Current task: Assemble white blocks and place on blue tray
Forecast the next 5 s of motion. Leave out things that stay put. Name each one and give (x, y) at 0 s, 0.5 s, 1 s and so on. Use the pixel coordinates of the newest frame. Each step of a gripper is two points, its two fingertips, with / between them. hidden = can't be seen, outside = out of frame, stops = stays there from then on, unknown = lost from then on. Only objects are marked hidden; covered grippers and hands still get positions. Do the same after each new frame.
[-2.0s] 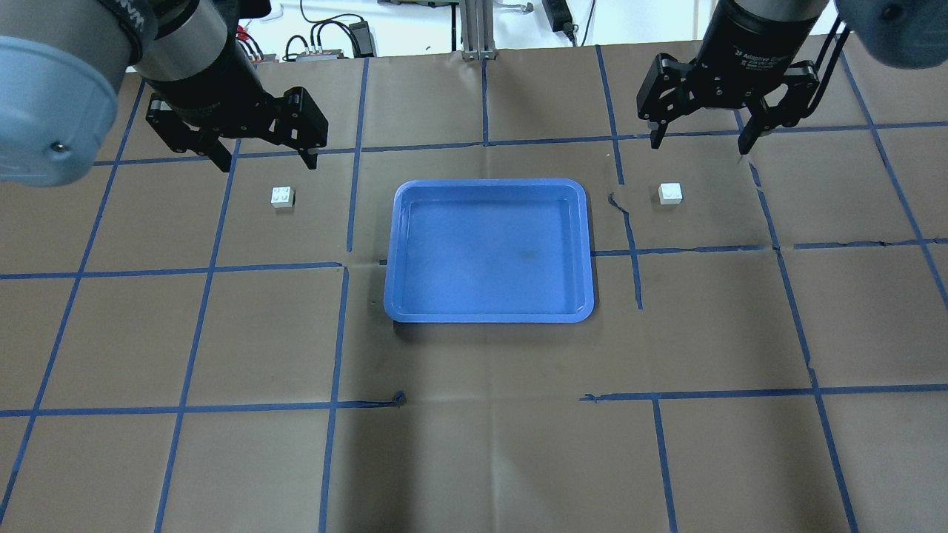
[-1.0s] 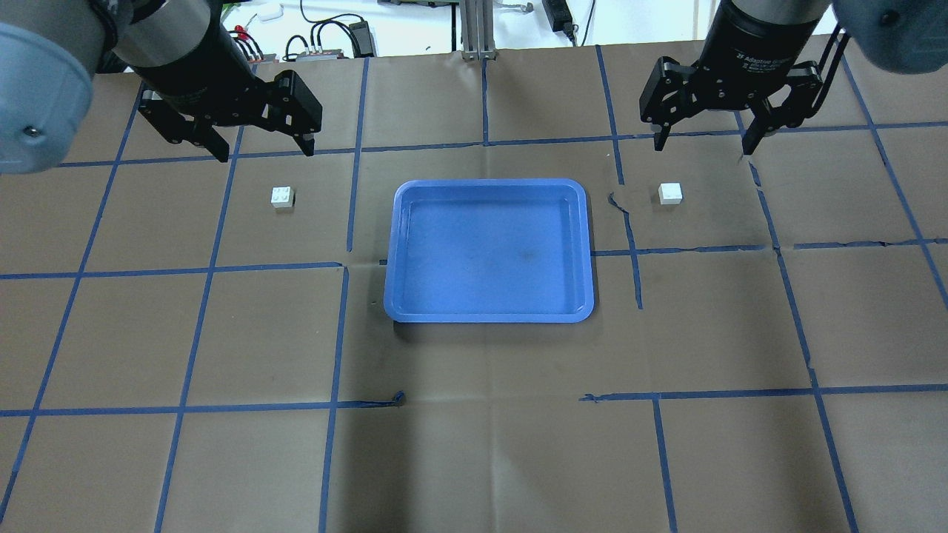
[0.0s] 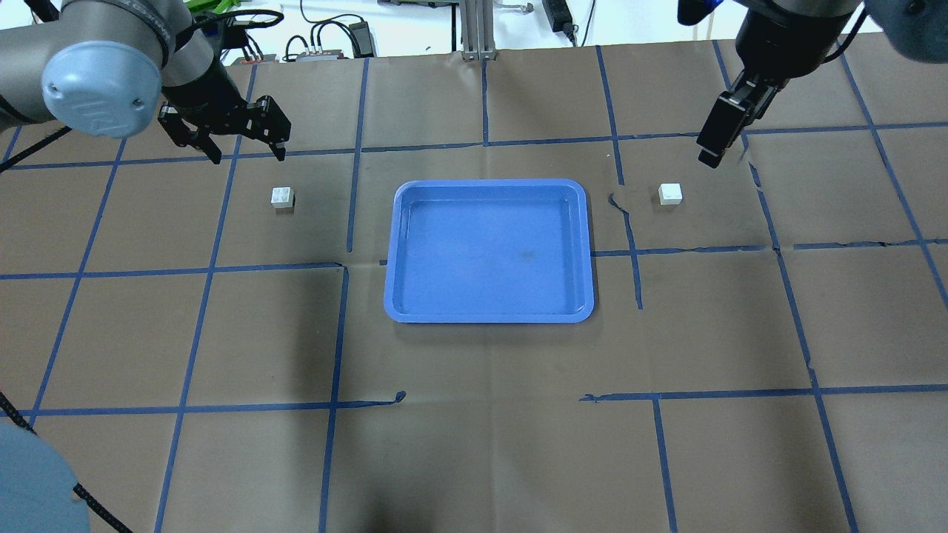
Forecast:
white block: (281, 197) (281, 197) (281, 197) (281, 197) (281, 197) (281, 189) (318, 170) (406, 188) (464, 228) (474, 253) hidden
robot's left gripper: (221, 159)/(280, 156) (246, 176)/(296, 173) (255, 194)/(301, 190) (260, 193)/(303, 190) (267, 194)/(304, 192) (277, 193)/(294, 192) (316, 170)/(333, 174) (416, 180)/(429, 194) (472, 219)/(475, 237) (483, 248)/(483, 267) (492, 253)/(492, 271)
robot's right gripper: (707, 161)/(750, 118) (774, 148)/(778, 95) (768, 124)/(759, 74) (725, 131)/(712, 87) (701, 161)/(689, 117) (686, 202)/(679, 158) (680, 215)/(674, 173) (679, 218)/(674, 176) (678, 215)/(673, 176) (677, 214)/(672, 177) (671, 205)/(670, 188)

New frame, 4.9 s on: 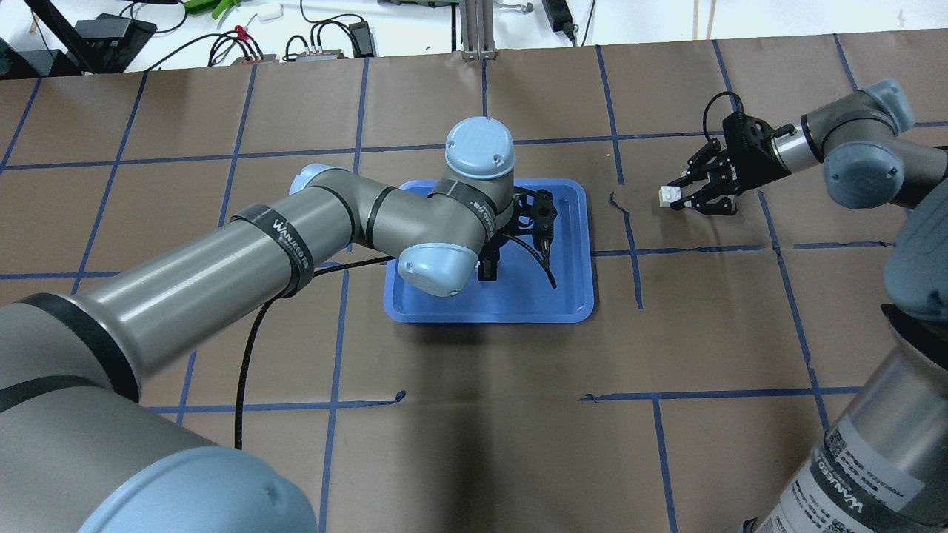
white block: (670, 194) (676, 176) (662, 171) (636, 173) (583, 203) (543, 225) (527, 239) (519, 251) (510, 261) stops
robot's left gripper: (490, 253)/(490, 271) (494, 248)/(493, 274) (473, 202)/(475, 254) (374, 184)/(389, 242) (288, 175)/(334, 220) (254, 183)/(327, 193) (247, 182)/(322, 185) stops
robot's right gripper: (672, 206)/(669, 188) (677, 190)/(675, 173) (682, 161)/(680, 144) (641, 182)/(638, 164) (584, 216)/(581, 197) (543, 236)/(542, 218) (525, 249)/(526, 230) (518, 265)/(518, 247) (511, 271)/(511, 253) stops

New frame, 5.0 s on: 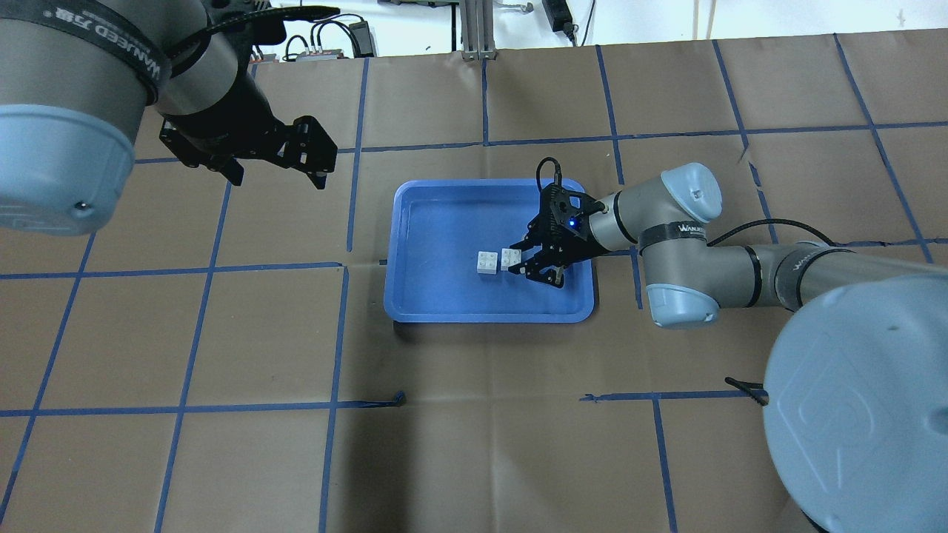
robot's right gripper: (511, 270)/(512, 252) (508, 274)/(509, 256) (507, 275)/(508, 256) (509, 284)/(512, 244) (510, 264)/(517, 218) (520, 233)/(538, 192) (548, 204)/(587, 180) (564, 195)/(618, 199) (600, 162)/(665, 172) (631, 129)/(706, 144) (644, 123)/(723, 139)

